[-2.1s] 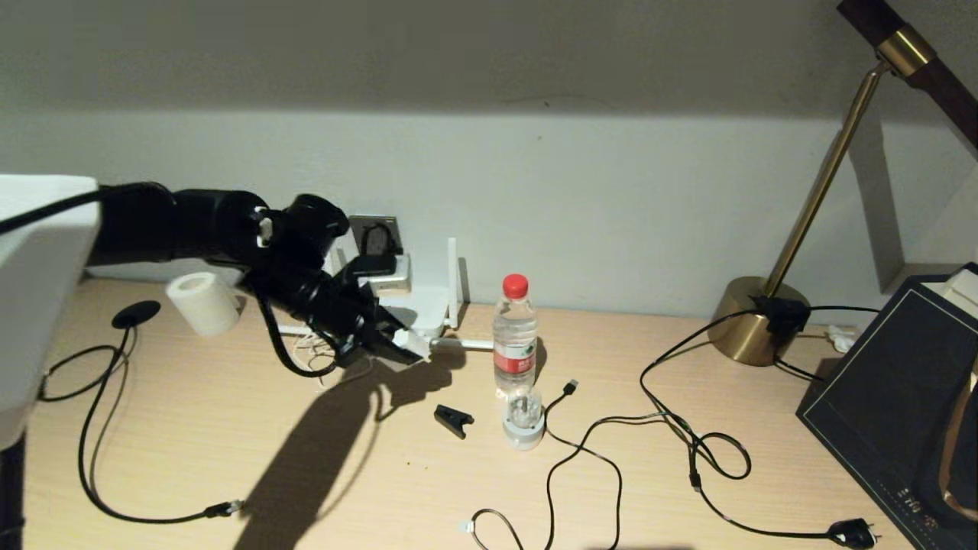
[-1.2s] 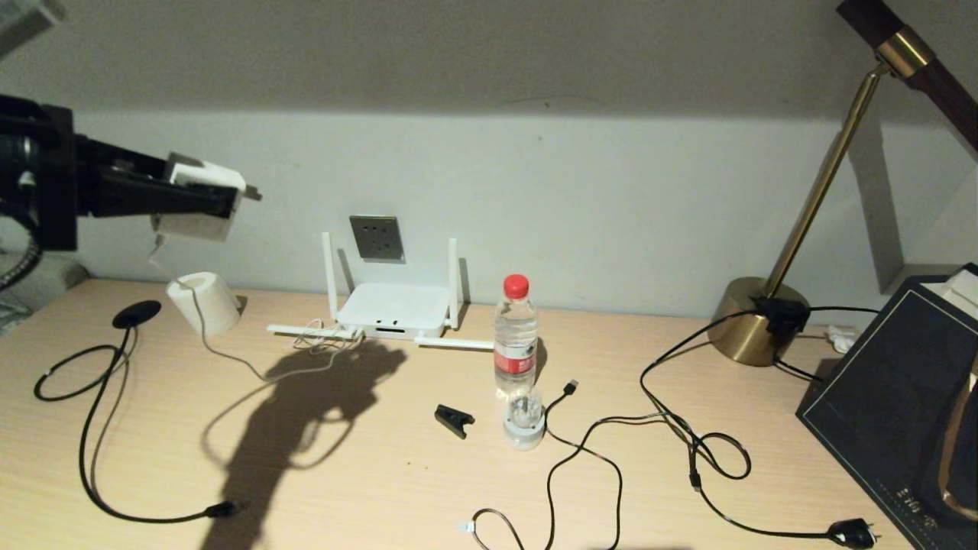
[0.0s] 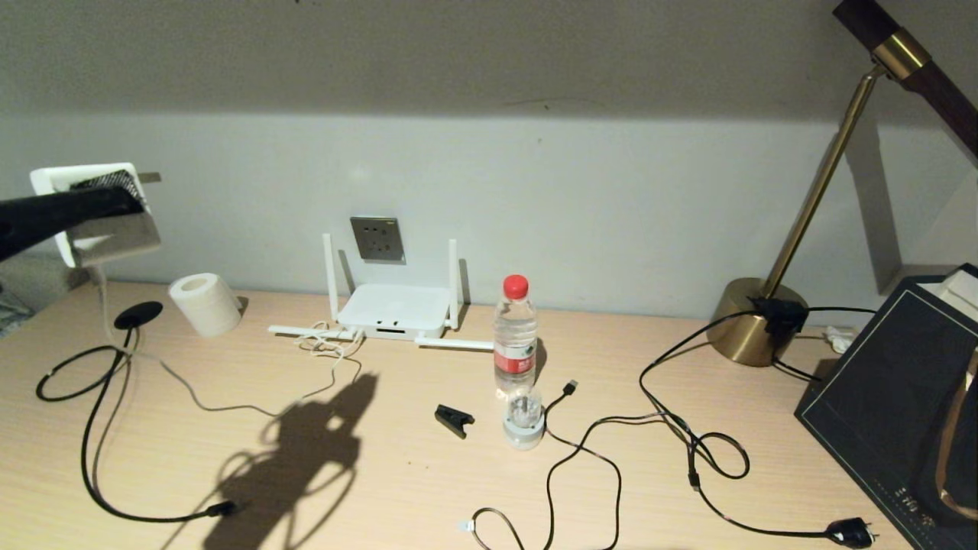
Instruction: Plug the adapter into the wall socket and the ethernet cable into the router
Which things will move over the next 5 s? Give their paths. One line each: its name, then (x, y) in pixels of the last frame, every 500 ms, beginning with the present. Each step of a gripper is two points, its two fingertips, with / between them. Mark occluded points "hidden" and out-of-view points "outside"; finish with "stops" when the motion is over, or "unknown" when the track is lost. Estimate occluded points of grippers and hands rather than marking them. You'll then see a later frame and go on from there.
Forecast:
white power adapter: (96, 214) (148, 251) (222, 265) (283, 224) (326, 214) (347, 218) (352, 227) (354, 235) (355, 239) stops
robot's left gripper: (103, 195)/(122, 192) (148, 248)/(171, 248) (211, 251)/(232, 250) (278, 206)/(296, 206) (325, 207)/(340, 207) (348, 214)/(363, 214) (350, 219)/(364, 218) (352, 230)/(366, 230) stops

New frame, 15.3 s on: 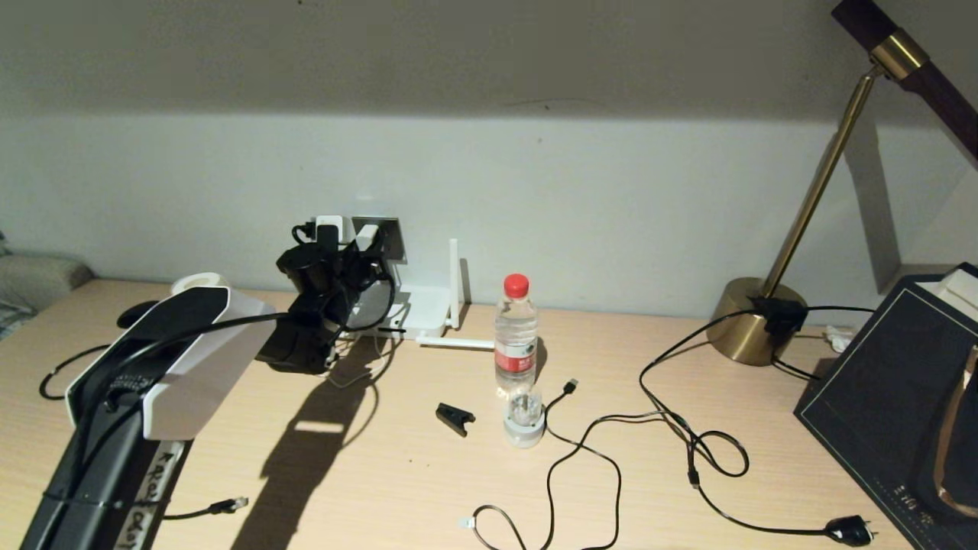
robot's left gripper: (367, 239)/(379, 240) (366, 237)/(379, 237) (366, 236)/(379, 236) (355, 235)/(388, 235) (348, 234)/(394, 234) (338, 239)/(393, 241) (292, 215)/(365, 223) (176, 321)/(254, 365) (139, 429)/(178, 511) (168, 443)/(162, 539) (218, 437)/(194, 526)

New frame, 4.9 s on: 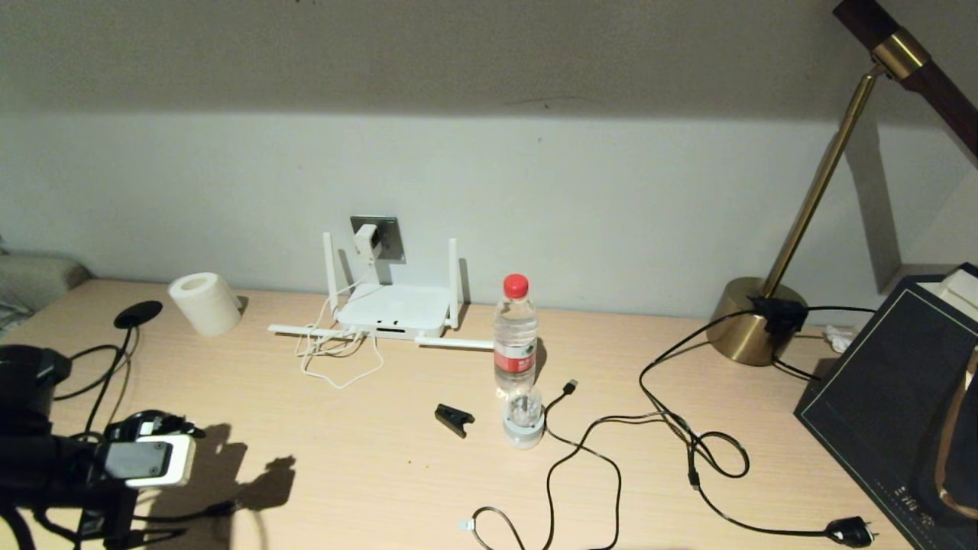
black ethernet cable: (107, 426) (107, 426) (107, 426) (107, 426) (107, 426) (107, 426) (107, 426) (110, 424) (115, 416) (127, 403) (142, 387)
robot's left gripper: (197, 441)/(177, 532) (255, 438)/(225, 525) (250, 455)/(209, 545) (224, 461)/outside (230, 464)/(183, 548) (233, 471)/outside (232, 478)/outside (215, 506)/(208, 518) (211, 505)/(209, 509) (249, 430)/(248, 434) (270, 407)/(269, 411)

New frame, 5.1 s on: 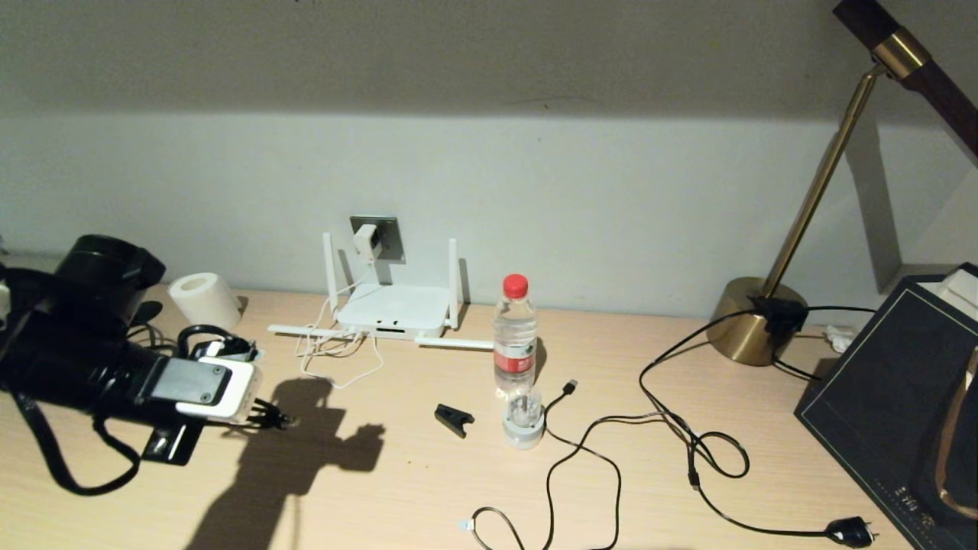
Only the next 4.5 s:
black ethernet cable: (144, 385) (157, 374) (179, 352) (215, 327) (254, 317) (280, 318) (293, 321) (300, 321) (305, 323) (309, 324)
robot's left gripper: (271, 414)/(270, 418) (290, 413)/(289, 418) (304, 336)/(303, 340) (373, 290)/(374, 294) (461, 276)/(461, 281) (498, 279)/(498, 283) (515, 281)/(514, 286) (525, 283)/(525, 288) (530, 290)/(529, 295) (538, 289)/(538, 295)
robot's right gripper: outside outside outside (860, 301)/(859, 302) (697, 291)/(697, 292) (629, 286)/(630, 286) (583, 291)/(605, 299) (549, 284)/(589, 294) (542, 279)/(588, 291) (539, 279)/(588, 292)

